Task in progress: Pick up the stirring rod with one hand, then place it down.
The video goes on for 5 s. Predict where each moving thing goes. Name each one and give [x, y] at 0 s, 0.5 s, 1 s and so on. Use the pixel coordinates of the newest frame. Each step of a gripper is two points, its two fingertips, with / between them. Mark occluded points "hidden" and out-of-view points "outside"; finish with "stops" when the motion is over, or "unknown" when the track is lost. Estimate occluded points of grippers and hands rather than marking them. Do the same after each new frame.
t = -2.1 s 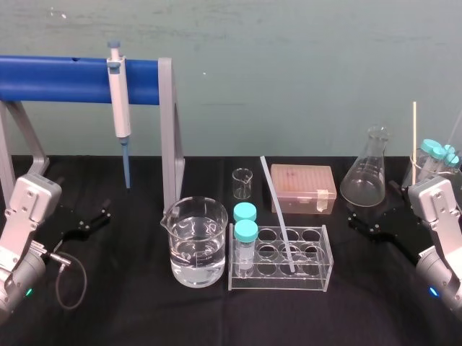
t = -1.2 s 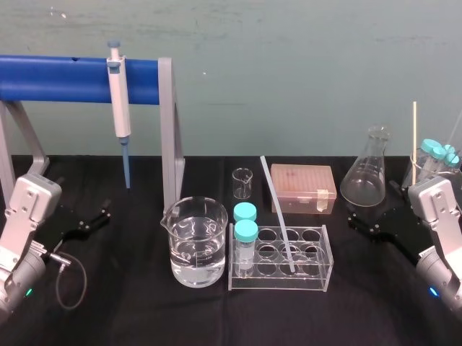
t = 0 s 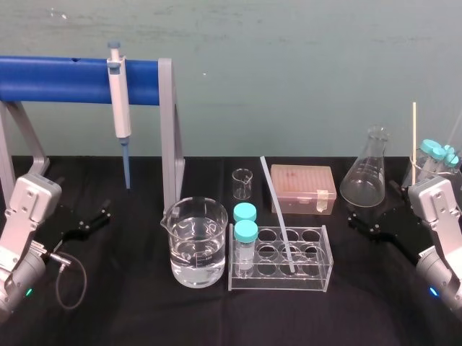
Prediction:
white stirring rod: [278, 214] [278, 214] [278, 214] [278, 214] [278, 214] [278, 214] [278, 214] [278, 214] [278, 214] [280, 212] [279, 204]
robot's right gripper: [347, 205]/[387, 184] [348, 204]/[388, 184] [346, 198]/[386, 180] [334, 185]/[369, 172] [296, 186]/[326, 168] [264, 182]/[294, 166] [245, 185]/[274, 168] [245, 184]/[273, 168] [251, 180]/[268, 171] [260, 177]/[263, 175] [258, 170]/[261, 168]

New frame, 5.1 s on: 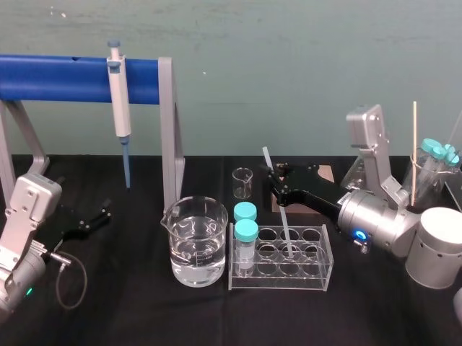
white stirring rod: [279, 203] [289, 193] [309, 148] [319, 135] [326, 131] [329, 130] [329, 131] [329, 132] stops
robot's right gripper: [259, 169]/[262, 167] [274, 161]/[277, 159] [298, 104]/[301, 102] [318, 87]/[322, 85] [320, 87]/[324, 85] [317, 88]/[321, 86] [318, 90]/[321, 88] [318, 91]/[321, 89] stops

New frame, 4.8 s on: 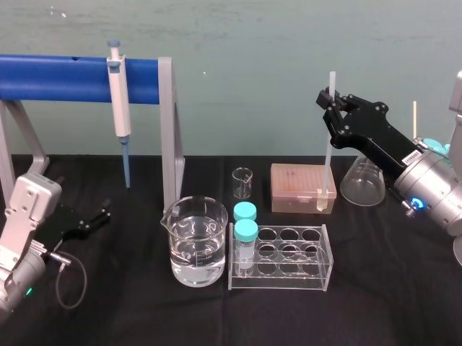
white stirring rod: [329, 136] [329, 135] [322, 139] [306, 150] [297, 166] [294, 180] [294, 192] [296, 203] [297, 208] [298, 212] [290, 214]
robot's right gripper: [318, 94]/[321, 93] [318, 94]/[321, 92] [315, 94]/[319, 92] [294, 104]/[297, 102] [284, 133]/[287, 131] [280, 144]/[283, 142] [280, 157]/[283, 154] [284, 170]/[287, 168] [285, 176]/[288, 174] [287, 181]/[290, 179] [283, 182]/[291, 177]

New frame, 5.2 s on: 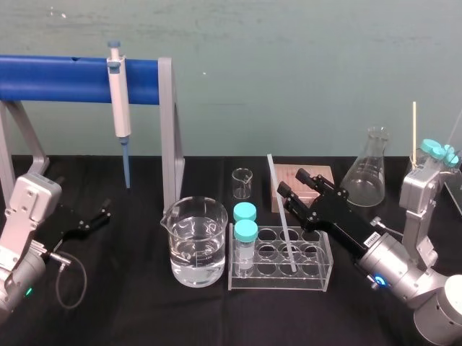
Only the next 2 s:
robot's right gripper: [278, 184]/[294, 173] [272, 188]/[301, 168] [337, 174]/[375, 168] [337, 180]/[375, 174] [338, 179]/[376, 173]

